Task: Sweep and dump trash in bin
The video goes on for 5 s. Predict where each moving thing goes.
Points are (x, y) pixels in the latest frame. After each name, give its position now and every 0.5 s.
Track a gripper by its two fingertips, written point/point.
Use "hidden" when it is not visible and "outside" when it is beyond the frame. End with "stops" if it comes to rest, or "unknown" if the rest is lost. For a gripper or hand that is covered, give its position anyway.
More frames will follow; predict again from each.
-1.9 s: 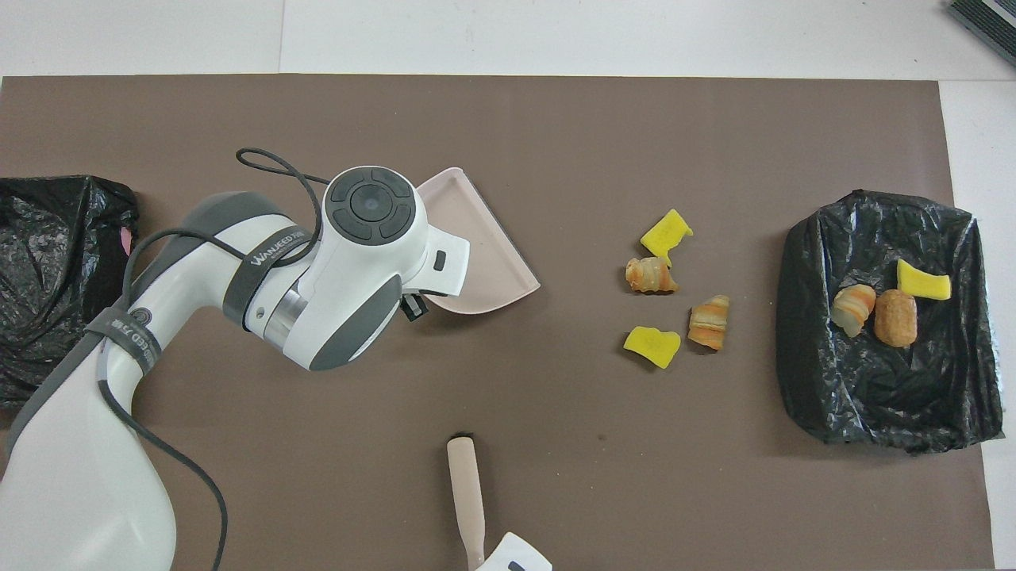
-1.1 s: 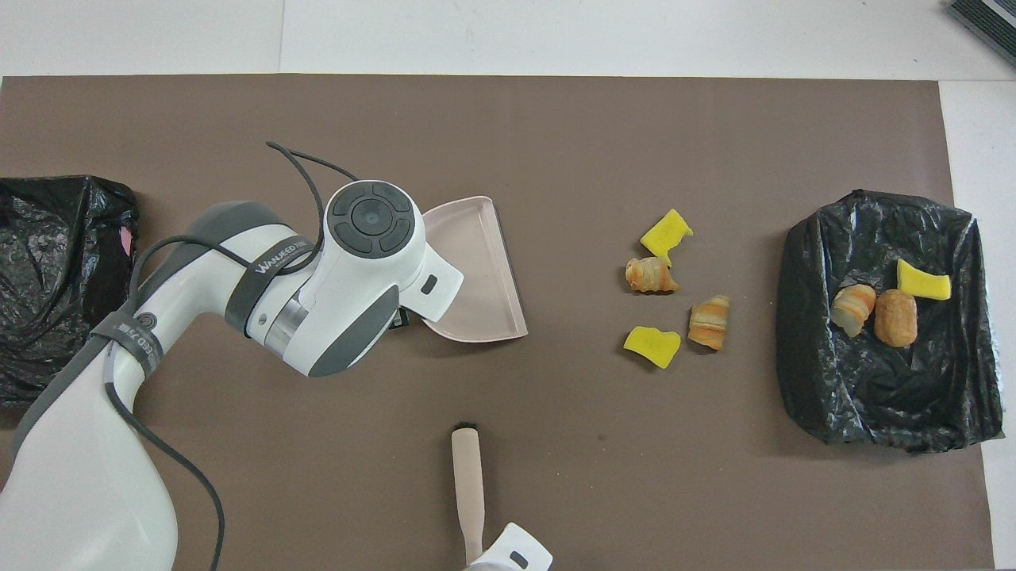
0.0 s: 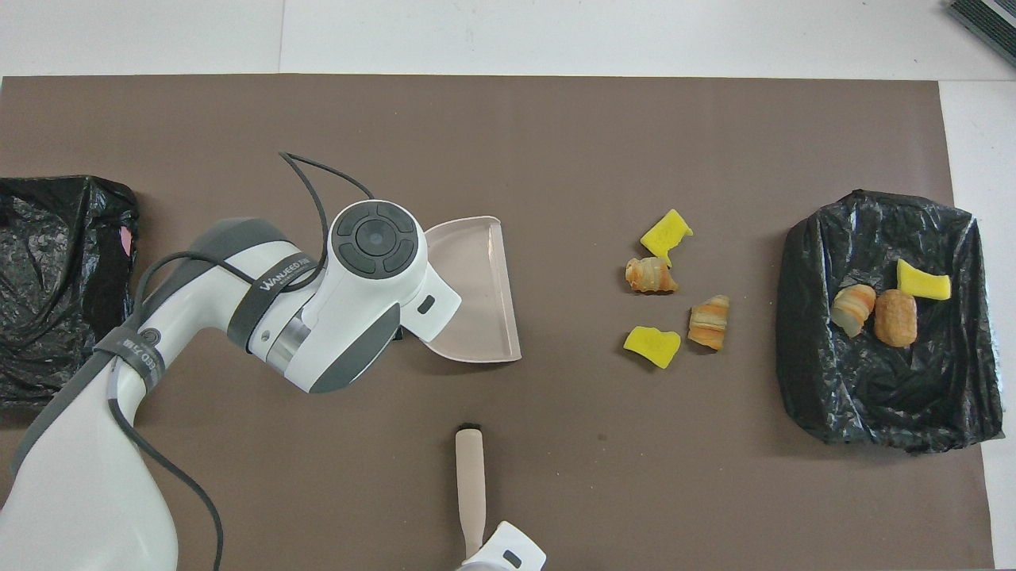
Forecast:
beige hand brush: (472, 501) (472, 501) (470, 501) (466, 501) (531, 486) (615, 450) (683, 407) (761, 371) (768, 353) (732, 359) (647, 378)
angular yellow sponge piece: (667, 235) (667, 235) (667, 235) (667, 235) (667, 235) (667, 235) (667, 235) (667, 235) (667, 235) (661, 239) (652, 253)
rounded yellow sponge piece: (652, 346) (652, 346) (652, 346) (652, 346) (652, 346) (652, 346) (652, 346) (652, 346) (652, 346) (638, 350) (578, 370)
croissant piece: (651, 276) (651, 276) (651, 276) (651, 276) (651, 276) (651, 276) (651, 276) (651, 276) (651, 276) (643, 274) (614, 269)
striped croissant piece: (708, 322) (708, 322) (708, 322) (708, 322) (708, 322) (708, 322) (708, 322) (708, 322) (708, 322) (688, 328) (617, 347)
robot's right gripper: outside outside outside outside outside (653, 504)/(634, 507) (767, 437)/(748, 442) (811, 399)/(792, 404) (788, 401)/(771, 406) (732, 416)/(716, 420) (671, 429)/(655, 433)

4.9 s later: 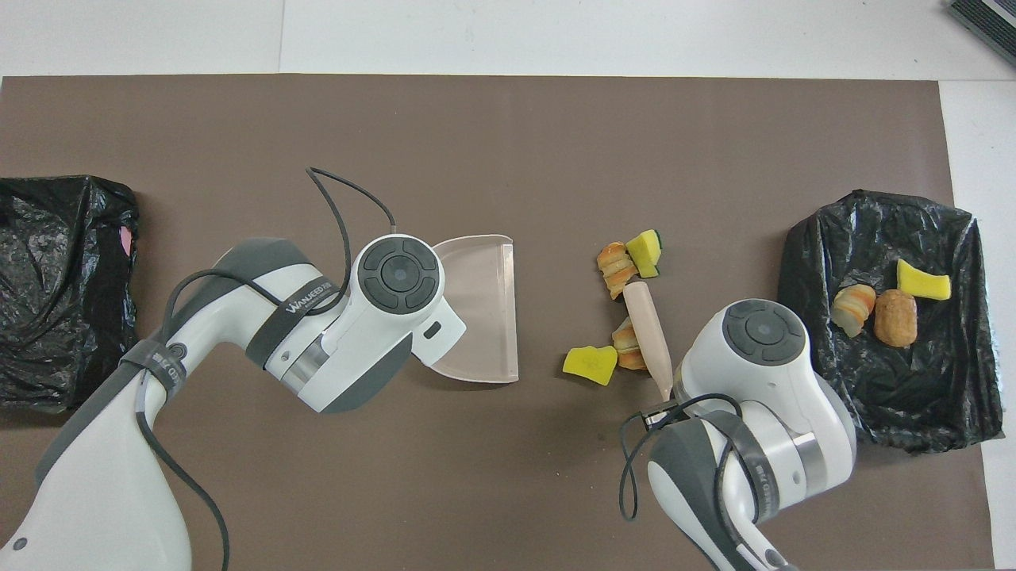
beige dustpan: (451, 311) (449, 320) (448, 330) (446, 335) (443, 341) (435, 346) (424, 356) stops
beige hand brush: (662, 374) (597, 390) (539, 398) (501, 387) (534, 350) (557, 340) (718, 266) (701, 278) (642, 316) (590, 343) (542, 363)
angular yellow sponge piece: (645, 252) (676, 255) (676, 255) (676, 255) (676, 255) (676, 255) (676, 255) (669, 258) (612, 287) (557, 313) (505, 324)
rounded yellow sponge piece: (591, 365) (535, 388) (516, 420) (514, 380) (511, 385) (510, 390) (510, 386) (517, 376) (521, 373) (515, 371) (486, 370)
croissant piece: (616, 268) (608, 271) (608, 271) (608, 271) (608, 271) (608, 271) (608, 271) (608, 271) (576, 297) (525, 321) (476, 323)
striped croissant piece: (632, 344) (569, 358) (520, 365) hidden (438, 341) hidden hidden hidden hidden hidden hidden
robot's left gripper: (389, 318)/(390, 298) (387, 328)/(387, 308) (383, 338)/(384, 318) (381, 343)/(382, 323) (374, 349)/(375, 329) (361, 373)/(358, 353) (365, 385)/(359, 366) (373, 388)/(365, 369) stops
robot's right gripper: (684, 424)/(668, 429) (613, 443)/(598, 447) (544, 457)/(528, 459) (508, 446)/(491, 447) (550, 408)/(533, 410) (674, 350)/(657, 356) (764, 307)/(748, 315) (737, 317)/(722, 325) (675, 356)/(660, 364) (611, 394)/(596, 401) (551, 427)/(536, 431)

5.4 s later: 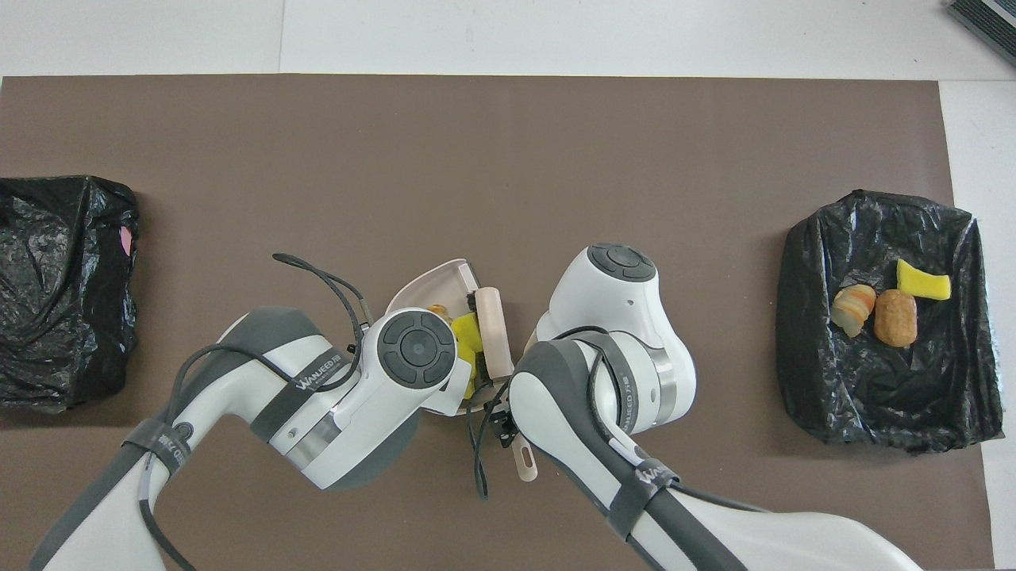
beige dustpan: (427, 354) (430, 354) (432, 354) (432, 355) (432, 355) (432, 355) (433, 354) (433, 344) (432, 333) (432, 334) (404, 324)
beige hand brush: (505, 379) (524, 369) (542, 359) (547, 357) (532, 368) (528, 374) (536, 374) (532, 383) (522, 393) (518, 394) (536, 404)
angular yellow sponge piece: (465, 332) (481, 335) (497, 336) (504, 333) (493, 333) (489, 332) (494, 330) (490, 326) (480, 322) (469, 320) (450, 311)
rounded yellow sponge piece: (463, 370) (469, 371) (474, 370) (472, 367) (466, 358) (467, 353) (469, 352) (465, 345) (458, 338) (454, 339) (428, 329)
croissant piece: (438, 325) (439, 328) (439, 331) (438, 331) (436, 330) (435, 328) (435, 325) (434, 313) (433, 301) (429, 301) (402, 290)
striped croissant piece: hidden hidden hidden hidden hidden hidden hidden hidden (417, 332) (414, 332) (386, 324)
robot's left gripper: (379, 383)/(371, 365) (377, 383)/(372, 363) (376, 382)/(371, 362) (375, 381)/(370, 361) (372, 378)/(368, 358) (372, 378)/(368, 358) (375, 376)/(371, 356) (377, 362)/(373, 342) (371, 349)/(369, 329) (369, 347)/(367, 327) (351, 335)/(351, 315)
robot's right gripper: (520, 439)/(505, 442) (547, 420)/(531, 425) (566, 410)/(550, 415) (575, 411)/(558, 415) (547, 429)/(529, 431) (518, 443)/(500, 442) (541, 444)/(522, 443) (578, 439)/(561, 442) (532, 453)/(515, 456) (543, 453)/(526, 456) (568, 466)/(549, 468)

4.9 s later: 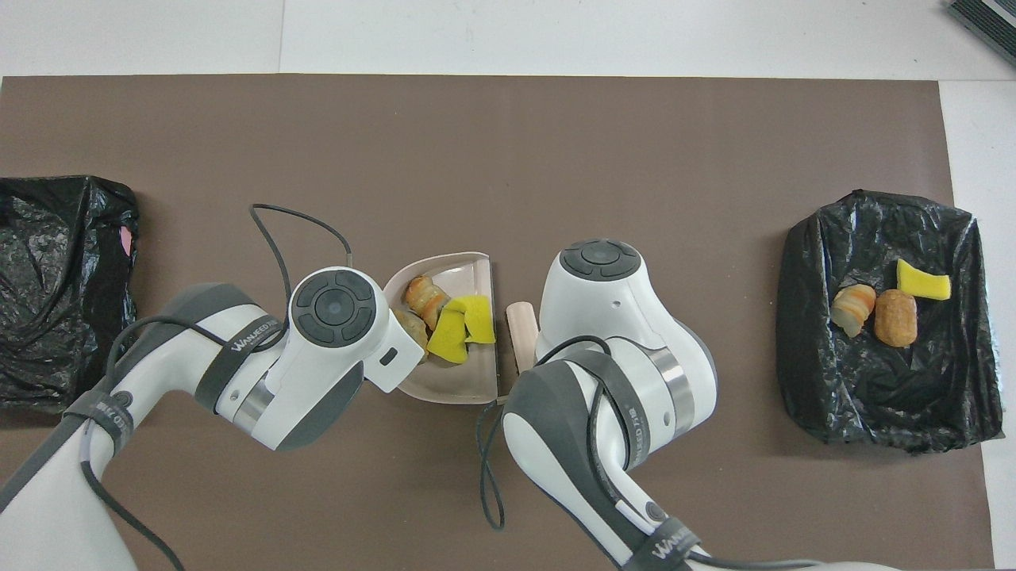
beige dustpan: (427, 332) (329, 298) (231, 265) (124, 259) (15, 271) (5, 295) (4, 281) (3, 263) (6, 270) hidden hidden
beige hand brush: (537, 397) (533, 430) (529, 464) (528, 485) (535, 489) stops
angular yellow sponge piece: (472, 319) (378, 283) (285, 248) (170, 239) (32, 254) (3, 285) hidden hidden (6, 290) (44, 292) (44, 293)
rounded yellow sponge piece: (449, 336) (357, 307) (264, 278) (152, 274) (25, 281) hidden hidden hidden hidden (6, 305) (3, 297)
croissant piece: (424, 298) (330, 265) (236, 232) (124, 222) (3, 220) hidden hidden hidden hidden (22, 248) (24, 249)
striped croissant piece: (408, 330) (314, 306) (220, 283) (112, 281) (0, 295) hidden hidden hidden hidden hidden hidden
robot's left gripper: (358, 340)/(357, 320) (290, 307)/(290, 285) (154, 290)/(152, 265) (12, 289)/(10, 263) outside outside outside outside outside outside outside
robot's right gripper: (565, 463)/(547, 466) (551, 496)/(531, 497) (535, 538)/(516, 537) outside (537, 569)/(519, 569) (545, 565)/(527, 564) (547, 561)/(523, 561) (560, 501)/(498, 503) (590, 424)/(527, 425) (645, 354)/(579, 358) (712, 289)/(641, 294)

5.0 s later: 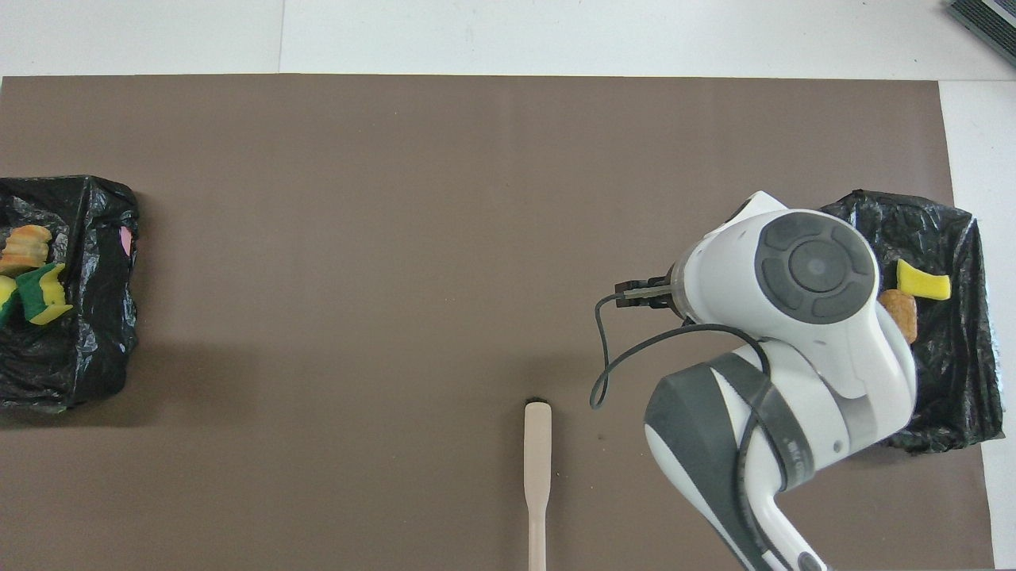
beige dustpan: hidden hidden (6, 266) (49, 260) (153, 260) (278, 269) (351, 267) (403, 250) (428, 223) (457, 222) (506, 234)
robot's left gripper: outside outside outside outside (56, 283)/(51, 260) (202, 306)/(191, 286) (305, 324)/(288, 309) (376, 303)/(355, 294) (426, 275)/(404, 272) (468, 273)/(447, 270) (510, 289)/(489, 287)
robot's right gripper: (705, 293)/(635, 297) (790, 267)/(708, 270) (856, 267)/(765, 267) (941, 278)/(842, 278) (974, 288)/(872, 290) outside/(948, 289) outside/(939, 295) outside/(929, 294) stops

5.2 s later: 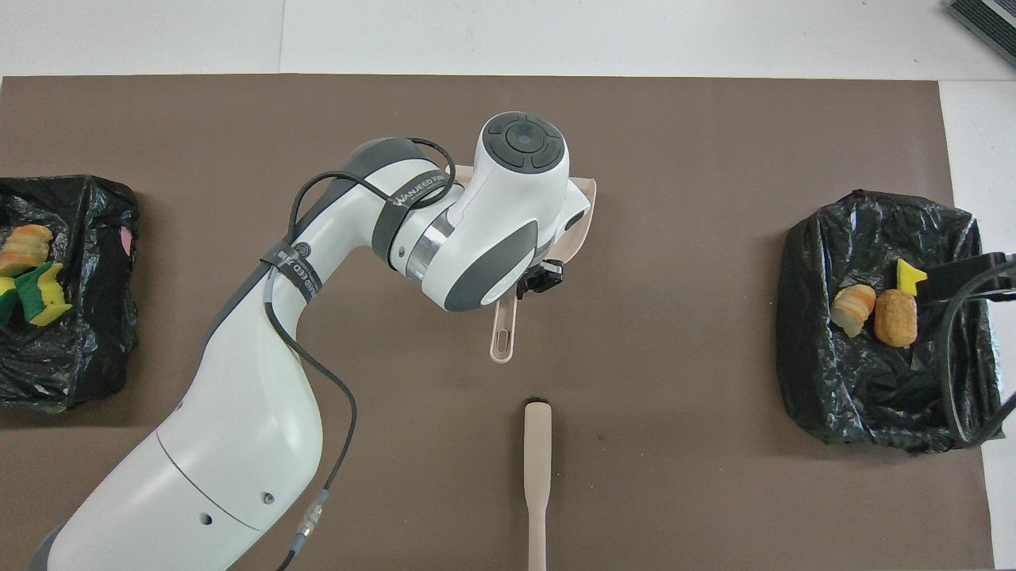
beige dustpan: (518, 238) (523, 243) (531, 252) (533, 258) stops
robot's left gripper: (517, 292)/(496, 290) (525, 296)/(505, 294) (537, 304)/(516, 303) (537, 308)/(517, 308) (540, 309)/(511, 307) (556, 303)/(498, 301) (539, 279)/(476, 278) (460, 252)/(393, 255) (357, 246)/(283, 244) (252, 248)/(169, 246) (166, 252)/(76, 248)

